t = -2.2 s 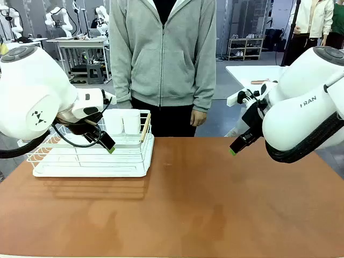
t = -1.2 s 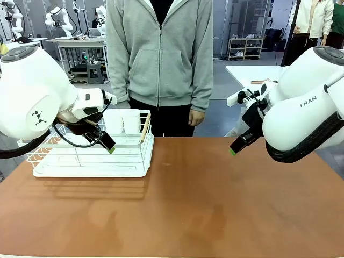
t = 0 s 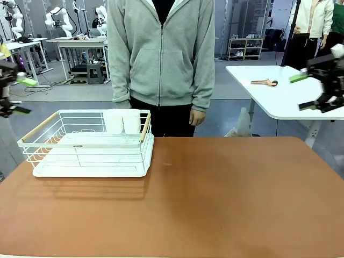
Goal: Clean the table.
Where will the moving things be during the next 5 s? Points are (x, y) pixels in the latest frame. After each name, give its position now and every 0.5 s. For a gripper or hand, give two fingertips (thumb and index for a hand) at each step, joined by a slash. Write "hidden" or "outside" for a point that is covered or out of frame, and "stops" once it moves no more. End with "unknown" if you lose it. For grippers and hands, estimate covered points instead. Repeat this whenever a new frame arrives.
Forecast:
pink lint roller: (265, 83) (265, 83) (265, 83) (265, 83) (265, 83) (265, 83) (265, 83) (262, 81) (256, 78) (209, 82) (163, 88)
hand on the left: (130, 116)/(126, 120) (130, 116)/(126, 120) (129, 116)/(125, 120) (128, 117)/(124, 121) (134, 118)/(130, 123) (153, 121)/(149, 126) (186, 118)/(182, 122) (195, 114)/(191, 118) (192, 113)/(188, 118) (182, 98)/(179, 103) (168, 82)/(166, 90)
hand on the right: (190, 123)/(193, 126) (190, 123)/(193, 126) (190, 123)/(193, 126) (189, 121)/(192, 124) (192, 111)/(195, 113) (217, 90)/(220, 93) (249, 77)/(254, 79) (253, 76)/(259, 78) (248, 74)/(255, 76) (210, 75)/(214, 78) (173, 78)/(173, 85)
robot's left gripper: (35, 87)/(31, 113) outside outside stops
robot's right gripper: (299, 107)/(292, 81) outside outside stops

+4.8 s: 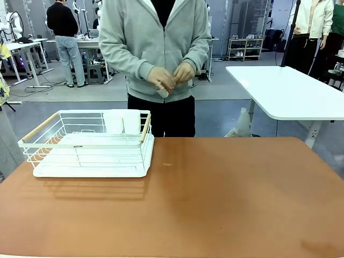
pink lint roller: (165, 88) (160, 87) (141, 88) (118, 89) (99, 90) (96, 90) (91, 90) (87, 92) (83, 91) stops
hand on the left: (173, 83)/(171, 89) (161, 81)/(158, 90) (141, 83)/(135, 92) (119, 85)/(110, 94) (101, 88)/(89, 95) (97, 87)/(86, 95) (92, 89)/(81, 96) (89, 91)/(78, 97) (86, 89)/(76, 97) stops
hand on the right: (174, 76)/(175, 82) (171, 82)/(169, 89) (186, 95)/(185, 102) (206, 110)/(206, 115) (220, 122)/(221, 127) (209, 123)/(209, 128) (206, 123)/(207, 127) (205, 123)/(206, 127) stops
robot's left gripper: outside outside outside outside outside outside (29, 58)/(18, 88) (58, 68)/(46, 94) (72, 76)/(60, 101) (72, 76)/(60, 101) (74, 81)/(67, 97)

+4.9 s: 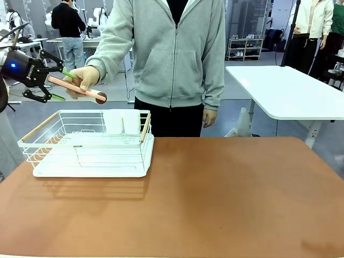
white wire dish rack: (88, 144) (88, 144) (88, 144) (88, 144) (88, 144) (88, 144) (88, 144) (88, 144) (113, 126) (152, 105) (169, 99)
hand on the left: (83, 90)/(74, 97) (84, 90)/(75, 98) (84, 91)/(76, 98) (84, 87)/(75, 97) (77, 87)/(81, 100) (118, 116)/(114, 121) (90, 122)/(86, 130) (63, 127)/(57, 140) (83, 113)/(77, 125) (119, 92)/(116, 106) (134, 85)/(130, 101)
hand on the right: (203, 122)/(204, 127) (203, 122)/(204, 127) (204, 122)/(204, 127) (204, 122)/(204, 127) (202, 123)/(203, 128) (187, 125)/(188, 131) (170, 127)/(173, 138) (153, 130)/(157, 146) (169, 115)/(173, 134) (200, 97)/(201, 114) (213, 93)/(215, 110)
robot's left gripper: (74, 80)/(66, 97) (74, 84)/(70, 93) (73, 88)/(72, 89) (73, 84)/(71, 89) stops

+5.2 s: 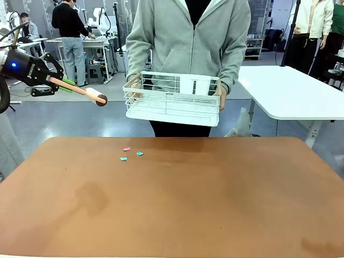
white wire dish rack: (173, 99) (168, 99) (160, 98) (154, 97) (156, 96) (162, 97) stops
pink lint roller: (82, 91) (77, 98) (73, 110) (78, 125) (81, 129) (87, 141) (90, 144) (96, 145) (117, 145) (138, 147) (140, 139)
pink paper scrap: (127, 149) (127, 149) (127, 149) (127, 149) (127, 149) (127, 149) (127, 149) (127, 149) (134, 147) (144, 144) hidden
teal paper scrap: (124, 159) (124, 159) (124, 159) (124, 159) (124, 159) (124, 159) (124, 159) (124, 159) (130, 157) (140, 154) hidden
hand on the left: (138, 84)/(133, 101) (133, 86)/(128, 102) (124, 88)/(121, 104) (117, 87)/(115, 103) (120, 86)/(117, 102) (126, 86)/(125, 102) (129, 86)/(127, 101) (131, 86)/(129, 101) (131, 86)/(130, 101) (131, 86)/(129, 101) (129, 86)/(127, 101)
hand on the right: (216, 93)/(219, 110) (210, 93)/(213, 109) (200, 92)/(204, 106) (192, 89)/(197, 102) (196, 89)/(200, 103) (201, 90)/(205, 104) stops
robot's left gripper: (74, 85)/(71, 90) (73, 84)/(70, 89) (66, 102)/(62, 105) (73, 114)/(69, 116) (73, 117)/(70, 119) (81, 132)/(78, 134) (85, 135)/(81, 137) (91, 136)/(88, 138) (114, 136)/(111, 138) (133, 139)/(130, 141) (139, 137)/(136, 140)

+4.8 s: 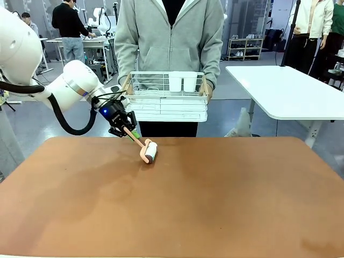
white wire dish rack: (164, 97) (162, 97) (159, 96) (153, 96) (147, 98) (149, 101) (155, 109) (157, 135) (155, 148) stops
pink lint roller: (143, 147) (136, 127) (126, 115) (106, 112) (42, 109) (37, 119) stops
teal paper scrap: hidden (147, 124) (141, 120) (119, 119) (55, 117) (49, 127) stops
hand on the left: (130, 86)/(128, 101) (127, 86)/(126, 101) (125, 86)/(123, 100) (119, 86)/(117, 101) (112, 89)/(109, 104) (111, 91)/(110, 106) (116, 95)/(113, 110) (117, 111)/(110, 127) (116, 118)/(98, 128) (120, 123)/(119, 132) (122, 122)/(120, 130)
hand on the right: (201, 90)/(206, 104) (199, 90)/(204, 103) (196, 89)/(201, 103) (191, 89)/(195, 103) (186, 90)/(190, 104) (187, 91)/(192, 104) (196, 99)/(202, 111) (202, 126)/(211, 132) (210, 130)/(217, 148) (217, 129)/(217, 133) (207, 127)/(208, 132)
robot's left gripper: (138, 138)/(135, 141) (136, 128)/(132, 130) (122, 101)/(118, 103) (106, 103)/(101, 105) (42, 98)/(36, 98) (35, 109)/(28, 109) stops

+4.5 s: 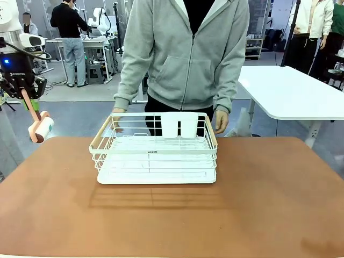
pink lint roller: (38, 119) (38, 119) (38, 119) (37, 120) (41, 121) (58, 130) (72, 134) (74, 144) (74, 153) (73, 159) (73, 165)
teal paper scrap: hidden hidden hidden hidden (47, 140) (70, 144) (85, 145) (87, 154) (88, 163) hidden hidden
hand on the left: (120, 123)/(119, 132) (122, 122)/(120, 130) (124, 120)/(122, 127) (124, 120)/(121, 126) (122, 120)/(119, 126) (127, 121)/(124, 127) (133, 121)/(130, 127) stops
hand on the right: (217, 129)/(217, 133) (207, 127)/(208, 132) (197, 126)/(199, 131) (186, 123)/(188, 129) (179, 121)/(181, 126) (185, 122)/(187, 128) (190, 123)/(192, 128) stops
robot's left gripper: (36, 109)/(29, 109) (36, 109)/(29, 109) (36, 109)/(29, 109) (36, 109)/(29, 109) (40, 108)/(33, 110) (57, 121)/(54, 124) (71, 124)/(70, 128) (73, 134)/(71, 138) (71, 145)/(69, 149) (73, 140)/(65, 154) (71, 138)/(61, 154)

